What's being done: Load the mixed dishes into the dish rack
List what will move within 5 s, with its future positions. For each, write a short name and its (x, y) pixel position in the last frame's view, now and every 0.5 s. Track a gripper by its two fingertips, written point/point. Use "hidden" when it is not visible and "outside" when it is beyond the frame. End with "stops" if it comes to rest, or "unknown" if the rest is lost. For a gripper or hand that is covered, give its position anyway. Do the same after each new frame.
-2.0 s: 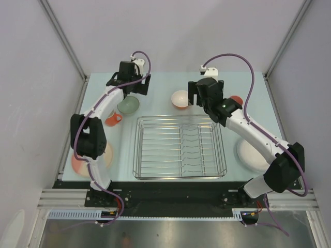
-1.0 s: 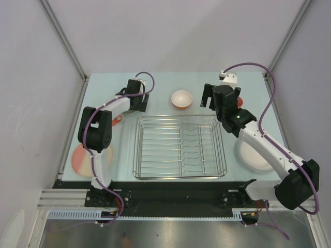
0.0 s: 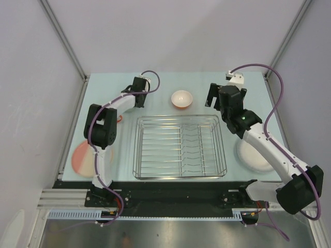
green bowl: (128, 105) (132, 78) (153, 89) (187, 123) (205, 125) (208, 129) (208, 134) (208, 136) (208, 136) hidden hidden
robot's left gripper: (138, 104)/(138, 104) (143, 76)/(143, 76) (165, 87)/(165, 87) (191, 107)/(191, 107) (211, 116)/(211, 115) (214, 121)/(214, 121) (214, 129)/(214, 129) (211, 130)/(219, 123) (191, 111)/(198, 105) (165, 117)/(174, 113) (158, 121)/(169, 120)
robot's right gripper: (211, 96)/(230, 99) (216, 96)/(235, 99) (230, 101)/(250, 108) (237, 104)/(255, 113) (237, 105)/(254, 114) (237, 105)/(254, 114) (238, 105)/(255, 115) (235, 107)/(253, 116) (210, 116)/(229, 120) (204, 130)/(218, 130) (203, 135)/(215, 134)

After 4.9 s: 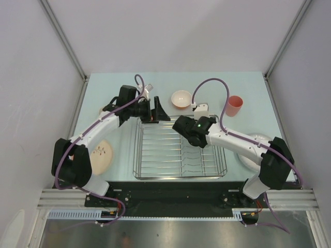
orange bowl with white inside: (182, 100) (182, 100) (182, 100) (182, 100) (182, 100) (182, 100) (182, 100) (183, 99) (182, 88) hidden hidden
robot's left gripper: (159, 121)/(170, 119) (157, 121)/(168, 121) (156, 121)/(167, 121) (156, 119)/(167, 120) (152, 110)/(165, 112) (146, 107)/(159, 111) (142, 108)/(157, 113) (139, 112)/(153, 118) (135, 113)/(149, 119) (133, 111)/(147, 118) (139, 111)/(151, 118)
robot's right gripper: (202, 134)/(215, 134) (209, 136)/(215, 136) (208, 137)/(217, 135) (202, 127)/(218, 126) (192, 90)/(206, 94) (188, 100)/(200, 104) (183, 102)/(191, 105) (188, 103)/(189, 104) (194, 88)/(196, 88) (205, 132)/(206, 132) (212, 131)/(213, 131)

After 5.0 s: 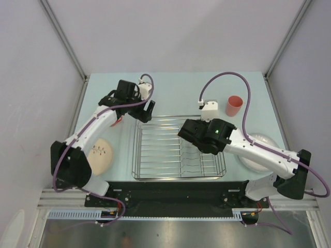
green bowl: hidden (207, 138) (207, 138) (203, 135) hidden hidden hidden (202, 116) (202, 116) hidden (202, 116)
orange bowl with white inside: hidden (204, 130) (206, 128) (207, 129) (204, 133) (204, 135) (205, 135) (204, 138) stops
wire dish rack: (178, 148) (178, 148) (178, 147) (173, 139) (173, 133) (175, 128) stops
robot's left gripper: (139, 111)/(151, 118) (155, 114)/(163, 123) (154, 113)/(161, 121) (149, 105)/(156, 112) (146, 101)/(153, 107) (140, 100)/(150, 107) (132, 101)/(143, 109) (130, 100)/(142, 107) (129, 99)/(142, 106) (128, 90)/(142, 97) (94, 102)/(112, 106)
robot's right gripper: (212, 131)/(213, 131) (221, 124)/(222, 124) (223, 123)/(225, 123) (224, 123)/(226, 123) (219, 127)/(221, 127) (217, 128)/(218, 128) (219, 125)/(220, 124) (212, 131)/(213, 131) (204, 135)/(216, 127) (221, 98)/(243, 103) (246, 107)/(263, 118)

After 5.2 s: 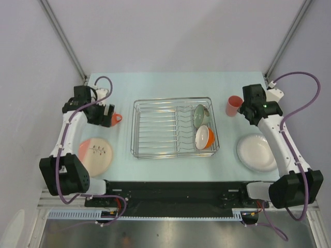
white plate: (259, 152) (259, 152) (259, 152) (259, 152) (259, 152) (259, 152) (257, 148) (254, 141) (253, 138) (249, 138) (238, 117)
robot's left gripper: (94, 121)/(110, 124) (84, 140)/(99, 144) (108, 113)/(121, 121) (116, 111)/(128, 120) (114, 107)/(127, 117) (114, 107)/(126, 116) (114, 107)/(126, 117) (114, 107)/(127, 117) (114, 110)/(127, 119) (115, 113)/(127, 122) (119, 118)/(130, 125)
robot's right gripper: (248, 112)/(264, 124) (249, 117)/(265, 131) (266, 140)/(276, 158) (274, 151)/(281, 170) (274, 161)/(279, 178) (269, 161)/(275, 176) (264, 154)/(267, 171) (260, 145)/(260, 157) (255, 148)/(255, 150) (253, 150)/(253, 152) (248, 128)/(249, 129)

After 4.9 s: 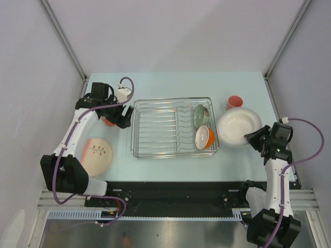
white plate: (239, 127) (233, 91) (208, 92) (184, 99) (181, 97) (181, 102) (184, 102) stops
robot's left gripper: (118, 117)/(130, 125) (120, 119)/(131, 126) (124, 122)/(135, 129) (124, 122)/(135, 128) (124, 123)/(135, 130) (125, 123)/(135, 130) (125, 124)/(135, 130) (125, 124)/(135, 130) (123, 122)/(134, 129) (119, 121)/(131, 128) (85, 132)/(101, 136)
robot's right gripper: (246, 136)/(247, 138) (248, 96)/(250, 98) (201, 94)/(203, 93) (193, 89)/(193, 87) (189, 85)/(189, 83) (188, 92)/(188, 90) (191, 93)/(192, 91) (192, 98)/(195, 93) (190, 100)/(199, 84) (172, 84)/(186, 66) (148, 118)/(163, 102)

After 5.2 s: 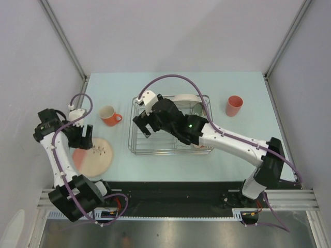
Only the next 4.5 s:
pink and cream plate: (92, 157) (92, 157) (92, 157) (92, 157) (92, 157) (92, 157) (92, 157) (90, 158) (93, 164) (95, 168)
robot's left gripper: (76, 143)/(92, 145) (68, 161)/(84, 162) (65, 169)/(79, 168) (64, 168)/(78, 167) (70, 158)/(83, 159) (76, 154)/(88, 154) (78, 150)/(88, 151) (80, 144)/(89, 147) (87, 148)/(95, 150) (89, 150)/(97, 152)
robot's right gripper: (140, 125)/(155, 111) (110, 139)/(123, 126) (105, 151)/(117, 141) (101, 159)/(114, 150) (101, 160)/(114, 152) (100, 158)/(113, 152) (102, 157)/(113, 154) (105, 156)/(106, 156) (106, 160)/(106, 160) (103, 158)/(110, 149)

